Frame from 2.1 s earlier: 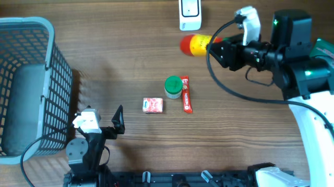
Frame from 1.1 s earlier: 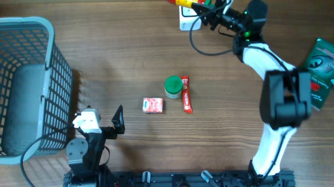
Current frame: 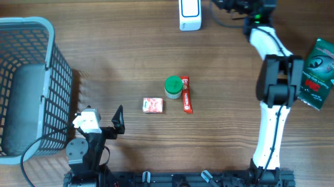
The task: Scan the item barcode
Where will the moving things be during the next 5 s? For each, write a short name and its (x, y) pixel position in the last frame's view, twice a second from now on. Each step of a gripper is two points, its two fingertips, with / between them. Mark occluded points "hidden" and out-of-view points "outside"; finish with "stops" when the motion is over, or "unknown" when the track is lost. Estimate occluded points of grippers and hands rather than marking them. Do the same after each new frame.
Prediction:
red and yellow sauce bottle with green cap: hidden (278, 22) (306, 34) (312, 36) hidden (312, 36) stops
green 3M glove pack: (319, 74) (313, 74) (312, 78) stops
robot's right gripper: outside (278, 4)/(277, 11) (319, 43)/(323, 52) (333, 14)/outside (243, 9)/(263, 32) (173, 65)/(189, 84) (164, 84)/(176, 96) (166, 91)/(186, 88) (160, 74)/(184, 64) (169, 63)/(185, 84) (168, 78)/(178, 98)

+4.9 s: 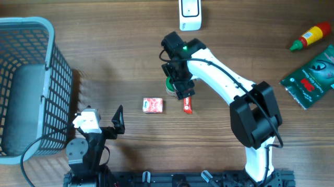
small jar with green lid: (174, 85) (172, 84) (177, 94) (178, 98) (178, 98) (178, 98) (177, 97) (176, 95) (175, 92) (174, 87) (173, 87)
red coffee stick sachet: (187, 95) (187, 95) (192, 96) stops
robot's right gripper: (168, 77)/(179, 98) (166, 82)/(178, 92) (170, 102)/(191, 93) (164, 84)/(190, 81) (170, 86)/(193, 94) (169, 94)/(189, 103) (162, 97)/(183, 105) (165, 98)/(180, 105) (164, 92)/(179, 93) (165, 95)/(188, 91) (158, 84)/(182, 80)

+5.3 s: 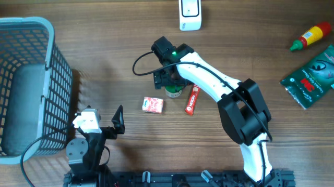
small jar with green lid: (173, 87) (172, 87) (171, 97) (183, 103) (182, 113) (183, 125) (182, 122) hidden hidden hidden hidden
robot's right gripper: (160, 85)/(183, 82) (161, 88)/(179, 86) (162, 96)/(177, 96) (172, 102)/(188, 106) (171, 113)/(187, 115) (169, 124)/(186, 126) (169, 119)/(187, 122) (180, 101)/(199, 105) (189, 55)/(206, 62) (192, 29)/(209, 34) (187, 11)/(204, 13)

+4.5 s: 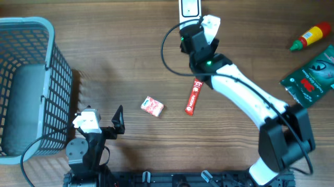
small jar with green lid: hidden hidden hidden hidden (278, 59) (298, 64) (307, 64) stops
robot's right gripper: (191, 31)/(208, 36) (188, 13)/(205, 15) outside (214, 18)/(231, 19) (269, 47)/(280, 58) (303, 57)/(311, 73) (313, 42)/(324, 65) (281, 16)/(299, 41) (192, 77)/(208, 81) (189, 93)/(201, 94) (200, 100)/(200, 100)

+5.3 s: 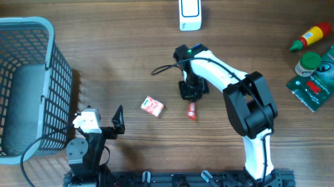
red coffee stick sachet: (192, 101) (167, 103) (156, 94) (153, 101) (171, 111) (184, 100) (184, 100) (181, 106) (176, 111) stops
robot's right gripper: (193, 102)/(194, 102) (162, 103)/(162, 103) (153, 94)/(153, 94) (151, 100)/(151, 100) (168, 113)/(168, 113) (168, 109)/(187, 97) (180, 97)/(199, 89) (180, 107)/(198, 100) (171, 107)/(188, 99) (169, 119)/(185, 109) (172, 117)/(181, 110)

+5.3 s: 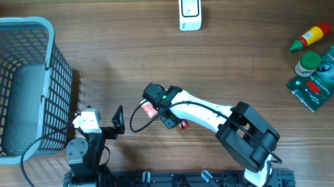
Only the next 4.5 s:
red coffee stick sachet: (176, 113) (172, 106) (167, 93) (136, 89) (131, 87) (131, 89) (135, 79) (143, 70) (162, 74) (178, 76)
robot's right gripper: (174, 121)/(180, 117) (179, 120)/(180, 120) (168, 101)/(168, 101) (138, 97)/(138, 96) (126, 87)/(126, 86) (125, 85)/(125, 84) (130, 91)/(130, 90) (142, 67)/(142, 66) (163, 91)/(163, 91) (179, 75)/(180, 75)

